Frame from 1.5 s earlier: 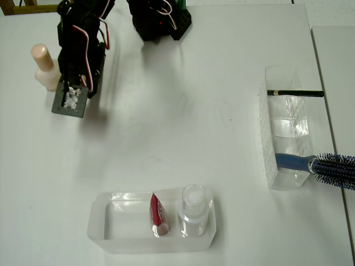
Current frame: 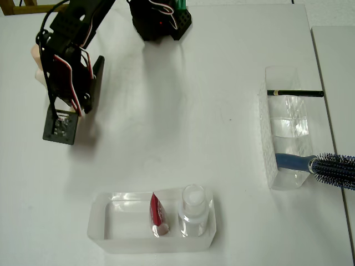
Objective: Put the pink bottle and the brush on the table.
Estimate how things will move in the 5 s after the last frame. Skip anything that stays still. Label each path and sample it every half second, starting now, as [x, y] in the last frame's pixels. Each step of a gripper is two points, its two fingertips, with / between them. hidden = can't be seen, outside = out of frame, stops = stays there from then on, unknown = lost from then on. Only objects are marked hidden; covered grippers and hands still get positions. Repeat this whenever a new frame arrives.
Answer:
black and gold makeup brush: [87, 96] [87, 98] [87, 102] stops
gripper: [79, 112]/[81, 112] [77, 115]/[82, 116] [77, 117]/[91, 120] [73, 116]/[105, 126] [62, 110]/[97, 142] [65, 134]/[66, 156] [123, 135]/[123, 135] [152, 107]/[152, 107] [155, 97]/[155, 97] stops

